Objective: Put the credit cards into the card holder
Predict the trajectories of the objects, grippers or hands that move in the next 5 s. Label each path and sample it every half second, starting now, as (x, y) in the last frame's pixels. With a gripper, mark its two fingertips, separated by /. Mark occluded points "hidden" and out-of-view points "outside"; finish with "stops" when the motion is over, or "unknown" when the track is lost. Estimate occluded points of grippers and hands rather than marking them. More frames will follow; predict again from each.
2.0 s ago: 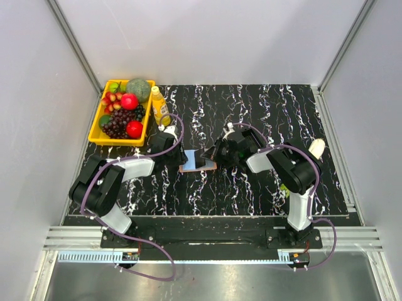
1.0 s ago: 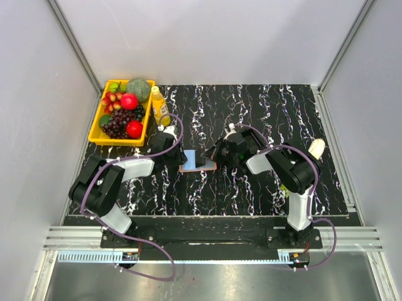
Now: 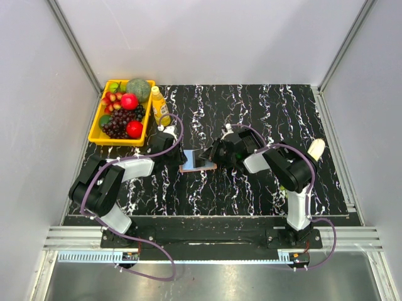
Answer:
dark credit card: (199, 159) (199, 159) (199, 159) (199, 159) (199, 159) (198, 159) (194, 160) (193, 160) stops
left gripper: (187, 160)/(184, 164) (187, 160)/(184, 164) (187, 160)/(184, 164) (187, 160)/(184, 164) (186, 160)/(184, 164) (186, 161)/(183, 165) (187, 162)/(183, 167) (186, 164)/(183, 167) (185, 167)/(182, 171) stops
right gripper: (199, 156)/(201, 158) (192, 157)/(200, 162) (192, 157)/(199, 163) (192, 158)/(199, 164) (191, 159)/(198, 165) (189, 159)/(198, 166) (186, 158)/(197, 166) (185, 158)/(197, 166) (184, 161)/(195, 168) stops

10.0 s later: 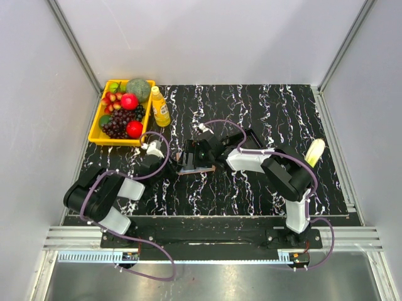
left gripper: (182, 166)/(179, 171) (181, 167)/(178, 173) (182, 167)/(177, 173) (182, 166)/(178, 173) (184, 166)/(178, 174) (179, 156)/(174, 165) (166, 152)/(166, 162) stops
right gripper: (183, 164)/(194, 167) (182, 165)/(193, 169) (182, 164)/(192, 169) (184, 163)/(192, 169) (186, 161)/(192, 167) (191, 159)/(195, 161) (180, 164)/(187, 168) (174, 165)/(182, 171) (174, 166)/(181, 172) (174, 167)/(182, 173) (176, 168)/(183, 174)

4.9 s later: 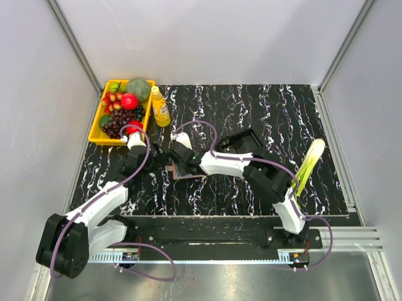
dark credit card: (183, 167) (188, 170) (190, 171) (191, 171) (191, 171) hidden hidden hidden hidden hidden (202, 162)
left gripper: (165, 155)/(166, 164) (166, 156)/(166, 164) (167, 160)/(166, 167) (170, 166)/(168, 172) (174, 172)/(171, 177) (174, 172)/(171, 177) (174, 172)/(171, 177) (174, 172)/(171, 177) (174, 172)/(171, 177) (173, 164)/(170, 171) (173, 153)/(169, 162)
right gripper: (175, 167)/(182, 174) (180, 169)/(187, 175) (182, 170)/(189, 176) (183, 169)/(190, 175) (185, 169)/(192, 174) (183, 171)/(190, 176) (181, 173)/(188, 179) (184, 171)/(191, 177) (189, 168)/(196, 174) (204, 155)/(211, 160) (222, 138)/(230, 142)

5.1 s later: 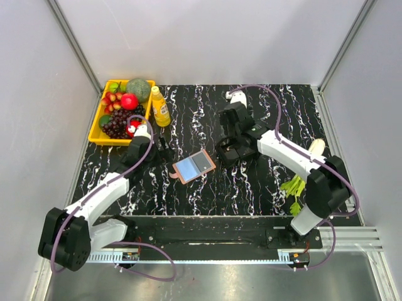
black credit card with chip: (235, 149) (235, 149) (235, 149) (235, 149) (233, 149) (229, 148) (228, 147) (228, 141) (229, 134) (213, 152) (204, 160)
black plastic tray: (239, 147) (239, 147) (239, 147) (239, 147) (238, 148) (234, 149) stops
left gripper: (173, 152)/(169, 161) (196, 147)/(191, 153) (210, 149)/(203, 154) (212, 151)/(204, 155) (213, 153)/(205, 156) (216, 154)/(207, 157) (217, 154)/(208, 157) (213, 151)/(204, 154) (206, 145)/(198, 151) (193, 161)/(187, 168) (188, 168)/(183, 174)
right gripper: (225, 135)/(232, 139) (230, 147)/(237, 148) (233, 149)/(240, 149) (234, 148)/(241, 148) (235, 147)/(241, 147) (233, 146)/(238, 147) (231, 146)/(236, 147) (231, 142)/(234, 143) (231, 135)/(234, 136) (215, 149)/(217, 151) (205, 155)/(208, 156)

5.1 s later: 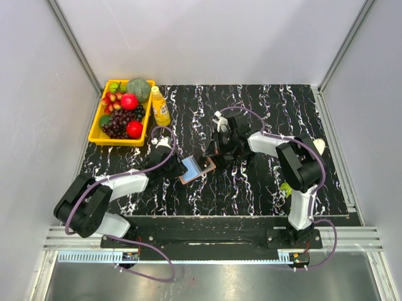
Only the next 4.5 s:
black credit card with chip: (202, 161) (199, 162) (196, 164) (195, 165) (195, 165) (195, 165) (195, 166) stops
right gripper: (203, 155)/(206, 156) (200, 156)/(203, 157) (197, 157)/(200, 158) (197, 159)/(199, 160) (197, 159)/(200, 161) (197, 160)/(200, 161) (197, 162)/(199, 163) (196, 163)/(199, 165) (198, 164)/(201, 166) (200, 164)/(203, 166)

